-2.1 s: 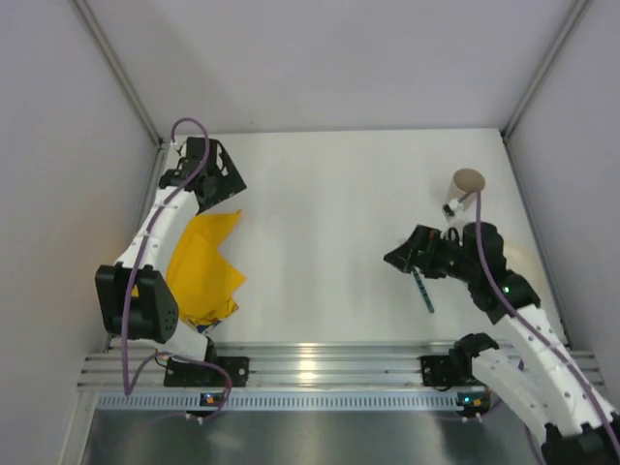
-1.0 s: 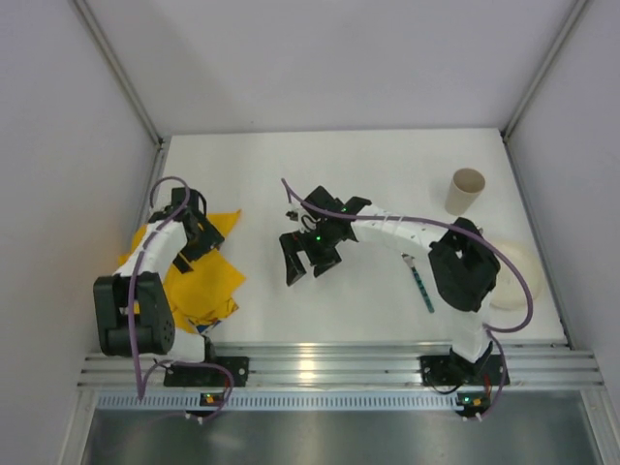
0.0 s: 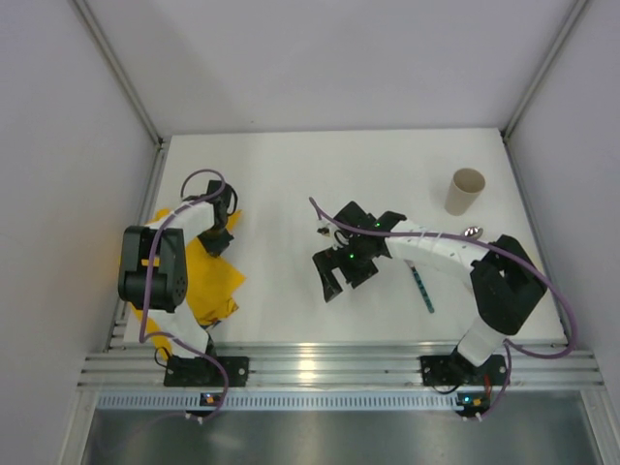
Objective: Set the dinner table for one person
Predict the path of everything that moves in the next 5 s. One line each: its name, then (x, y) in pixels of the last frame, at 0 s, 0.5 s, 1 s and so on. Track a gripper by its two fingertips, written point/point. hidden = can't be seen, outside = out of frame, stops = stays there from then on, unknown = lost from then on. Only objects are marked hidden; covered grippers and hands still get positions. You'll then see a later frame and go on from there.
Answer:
yellow printed placemat: (186, 274) (186, 274) (186, 274) (190, 269) (227, 254) (281, 238) (287, 236) (289, 236) (301, 238) (311, 239) (311, 239)
robot's left gripper: (215, 255)/(217, 254) (207, 259)/(222, 251) (213, 256)/(219, 252) (215, 252)/(215, 252) (282, 182)/(282, 182) (349, 226)/(378, 239) (280, 213)/(313, 214) (208, 243)/(240, 231) (216, 262)/(245, 251) (219, 264)/(247, 253) (216, 246)/(245, 234)
robot's right gripper: (327, 299)/(352, 286) (330, 301)/(356, 288) (333, 301)/(358, 288) (338, 304)/(364, 290) (346, 297)/(373, 283) (391, 307)/(424, 296) (359, 272)/(391, 263) (323, 218)/(323, 218) (356, 235)/(356, 235) (366, 234)/(369, 234) (391, 237)/(427, 236)

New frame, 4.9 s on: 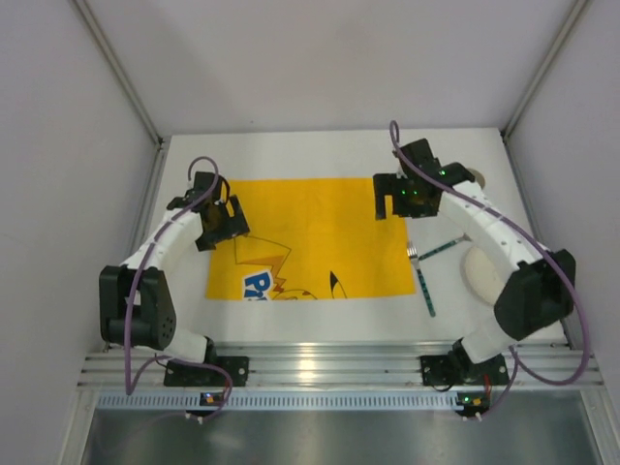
green-handled fork: (421, 279) (421, 279) (428, 279) (426, 255) (332, 228) (284, 232) (252, 239) (247, 240) stops
green-handled spoon: (454, 242) hidden (462, 241) (476, 240) hidden (478, 240) stops
robot's left gripper: (215, 247)/(245, 235) (220, 249)/(248, 237) (217, 251)/(246, 240) (217, 251)/(246, 240) (206, 229)/(237, 216) (186, 237)/(219, 220) (177, 251)/(212, 235) (183, 244)/(218, 229) (212, 236)/(243, 223) (227, 227)/(258, 216) (226, 227)/(257, 217)
robot's right gripper: (379, 218)/(413, 216) (413, 283)/(445, 287) (425, 286)/(432, 287) (426, 271)/(429, 271) (336, 231)/(339, 232) (250, 227)/(252, 228) (247, 250)/(249, 251) (239, 242)/(258, 250) (384, 163)/(407, 173) (475, 179)/(496, 194) (478, 188)/(490, 199)

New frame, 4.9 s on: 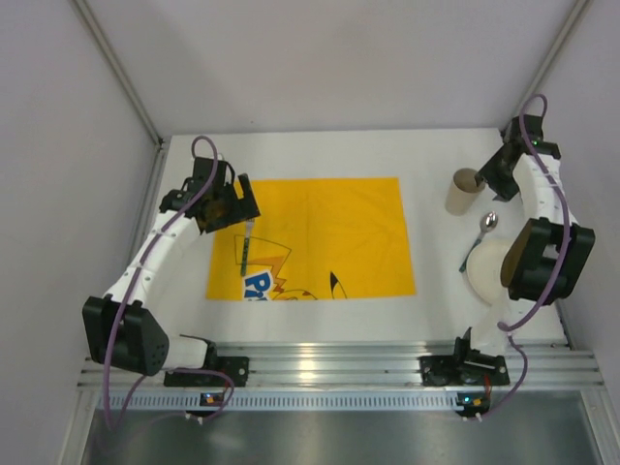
beige cup: (465, 191) (466, 183) (389, 166) (383, 175) (385, 189) (401, 206) (413, 217) (420, 208) (426, 197) (431, 190) (431, 187)
cream plate: (505, 274) (505, 274) (505, 274) (505, 274) (505, 274) (505, 274) (504, 277) (479, 240) (395, 221) (333, 228) (313, 235)
robot's left gripper: (227, 224)/(258, 213) (224, 233)/(256, 222) (231, 234)/(261, 223) (230, 236)/(260, 226) (229, 236)/(260, 226) (236, 252)/(266, 242) (238, 252)/(267, 243) (237, 252)/(267, 243) (214, 227)/(246, 214) (172, 246)/(207, 226) (170, 252)/(205, 232)
robot's right gripper: (481, 187)/(495, 198) (476, 191)/(478, 192) (405, 171)/(407, 171) (384, 184)/(393, 186) (402, 192)/(427, 199) (462, 239)/(484, 254) (467, 266)/(472, 270) (475, 245)/(475, 246) (346, 197)/(346, 196) (299, 230)/(299, 230) (278, 247)/(302, 244)

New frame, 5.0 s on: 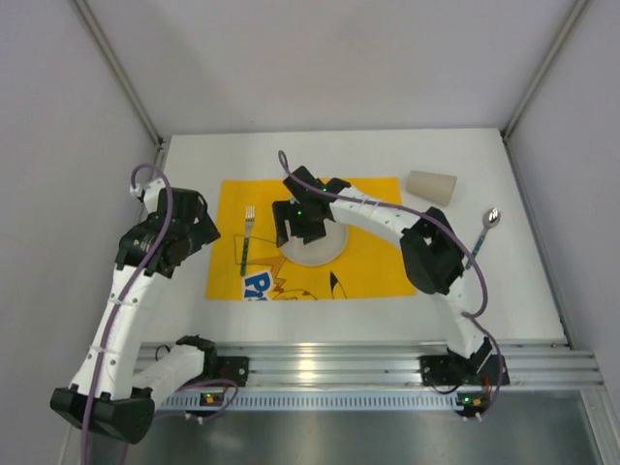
beige cup: (431, 187) (429, 192) (426, 200) (430, 200) (408, 189) (381, 185) (387, 188) stops
robot's left gripper: (171, 252)/(206, 232) (191, 248)/(225, 232) (198, 249)/(232, 234) (198, 249)/(232, 236) (208, 247)/(241, 235) (206, 247)/(239, 235) (193, 257)/(227, 242) (193, 258)/(228, 244) (195, 257)/(229, 243) (204, 264)/(237, 251) (205, 262)/(238, 248)
robot's right gripper: (280, 243)/(304, 240) (438, 173)/(455, 188) (442, 189)/(455, 204) (434, 193)/(435, 194) (419, 144)/(421, 145) (367, 163)/(369, 163) (375, 174)/(377, 174) (371, 179)/(384, 180) (386, 156)/(416, 160) (481, 223)/(500, 237) (473, 245)/(483, 252)

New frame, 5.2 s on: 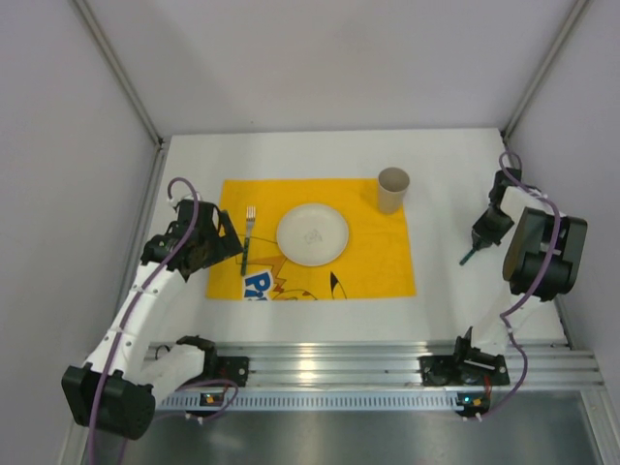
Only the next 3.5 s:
green-handled spoon: (483, 239) (489, 224) (433, 212) (374, 231) (370, 246) (366, 246) (359, 247) (359, 247)
robot's left gripper: (204, 262)/(237, 248) (212, 247)/(245, 234) (216, 228)/(249, 214) (203, 236)/(237, 222) (194, 251)/(229, 236) (194, 253)/(229, 238) (201, 244)/(236, 231) (210, 221)/(243, 209)
robot's right gripper: (478, 248)/(479, 249) (485, 229)/(486, 229) (405, 182)/(407, 182) (375, 243)/(376, 243) (371, 258)/(371, 258) (361, 255)/(370, 256) (350, 240)/(384, 237) (398, 267)/(426, 263)

